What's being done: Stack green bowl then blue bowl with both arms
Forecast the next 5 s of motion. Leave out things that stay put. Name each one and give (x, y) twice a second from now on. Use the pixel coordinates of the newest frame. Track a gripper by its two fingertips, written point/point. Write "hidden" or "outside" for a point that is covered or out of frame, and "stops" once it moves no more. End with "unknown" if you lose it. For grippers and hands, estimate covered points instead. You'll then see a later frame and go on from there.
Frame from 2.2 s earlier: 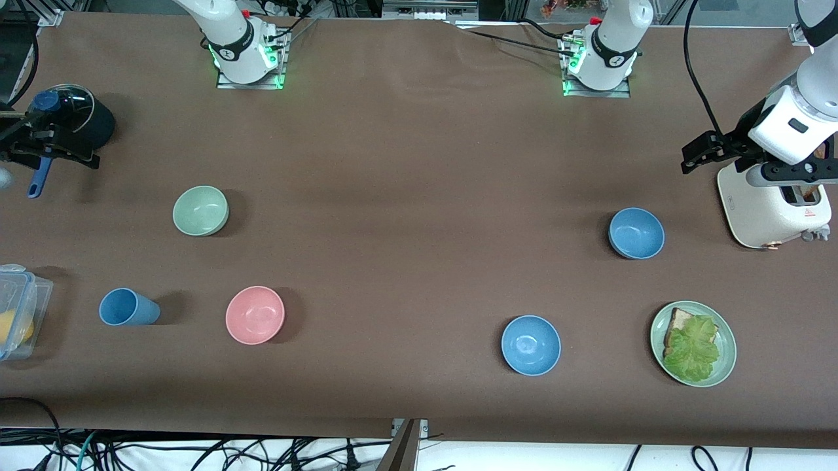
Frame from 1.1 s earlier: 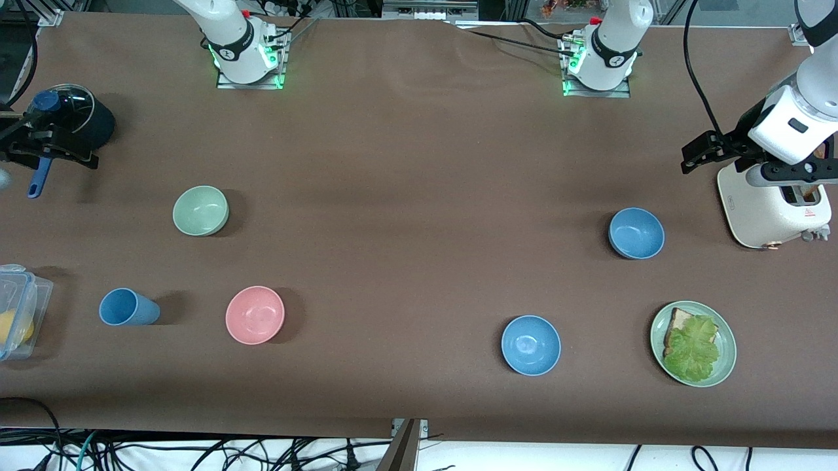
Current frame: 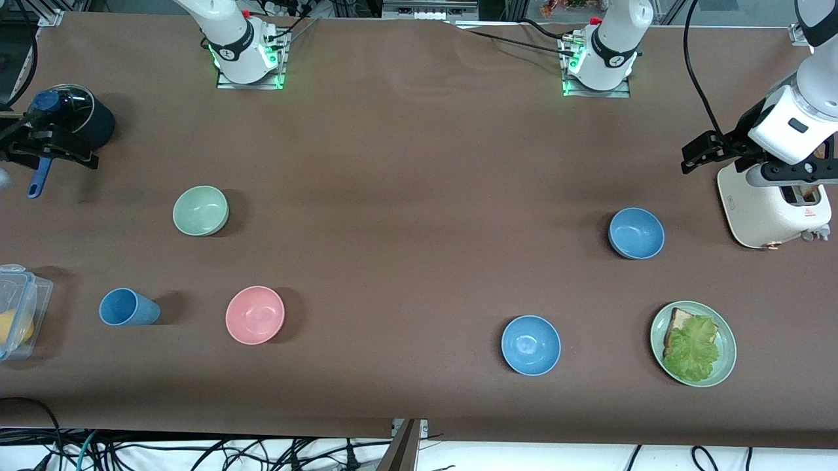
robot's right gripper: (40, 164)/(93, 164) (40, 164)/(93, 164) (40, 164)/(93, 164) (40, 164)/(93, 164) (40, 164)/(93, 164) (41, 175)/(94, 175) (71, 194)/(119, 194) (114, 213)/(155, 215) (153, 211)/(188, 214) (155, 205)/(188, 208) (163, 206)/(195, 209)

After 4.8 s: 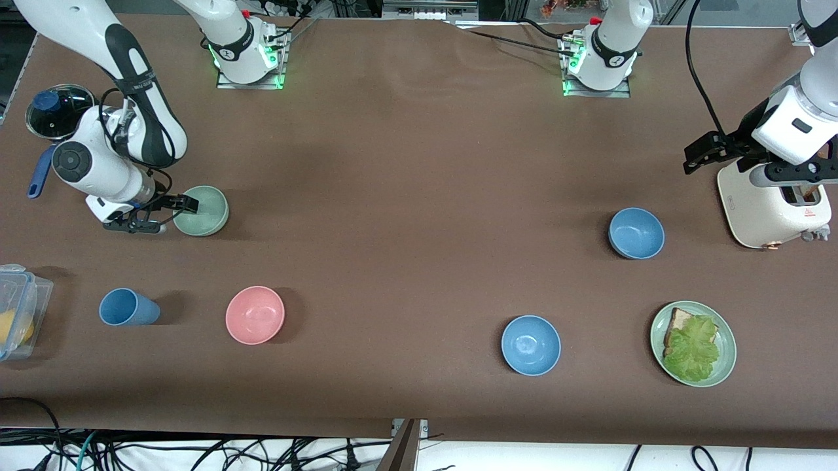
green bowl: (200, 211) (200, 210) (202, 207) (264, 209) (326, 211) (383, 211) (422, 205) (429, 202) (436, 199) stops
robot's right gripper: (160, 207)/(193, 210) (172, 208)/(190, 209) (178, 208)/(182, 208) (190, 210)/(193, 210) (278, 211)/(280, 211) (365, 211)/(367, 211) (396, 207)/(399, 207) (408, 202)/(410, 202) (412, 201)/(414, 201) (405, 207)/(428, 208) (321, 244)/(361, 240)

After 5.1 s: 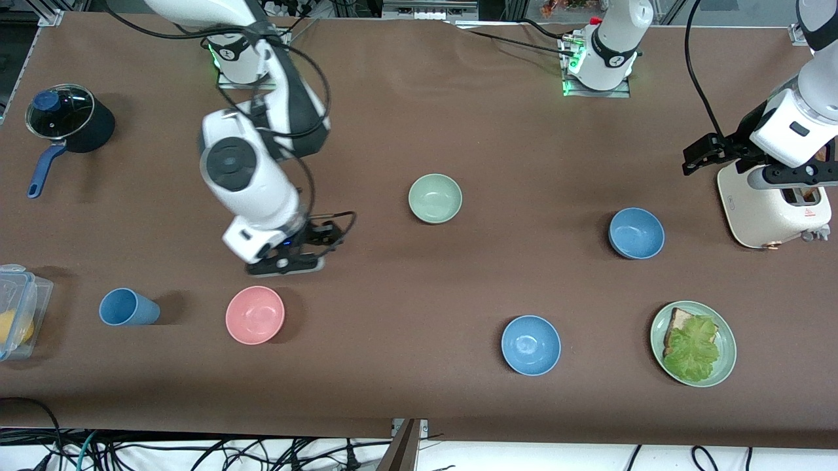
blue bowl: (636, 233) (636, 233) (636, 233) (636, 233) (636, 233) (636, 233) (637, 230) (639, 230) (610, 231) (536, 219) (456, 204)
robot's left gripper: (685, 171)/(735, 168) (682, 177)/(730, 174) (696, 193)/(741, 194) (676, 224)/(714, 231) (645, 231)/(679, 242) (648, 238)/(663, 243) (654, 242)/(658, 243) (662, 242)/(664, 243) (639, 244)/(641, 244) (538, 223)/(540, 223) (477, 207)/(479, 208)
robot's right gripper: (288, 252)/(329, 248) (168, 263)/(214, 257) (81, 223)/(131, 218) (32, 186)/(87, 183) (31, 176)/(87, 171) (37, 171)/(93, 165) stops

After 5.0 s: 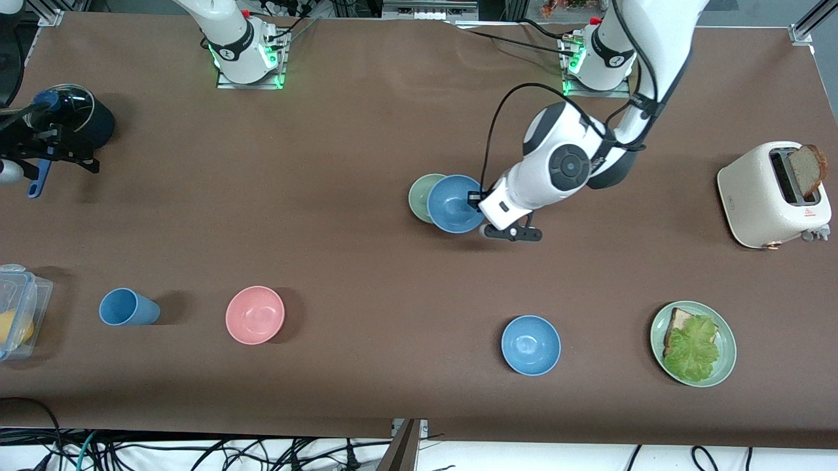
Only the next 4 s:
blue bowl: (457, 204) (436, 195) stops
robot's left gripper: (478, 208)/(481, 208) (457, 198)/(459, 198) (453, 198)/(456, 198) (450, 196)/(457, 197) (443, 194)/(473, 193) (513, 193)/(554, 188) (596, 195)/(643, 188) (679, 183)/(729, 181) (679, 170)/(728, 168)

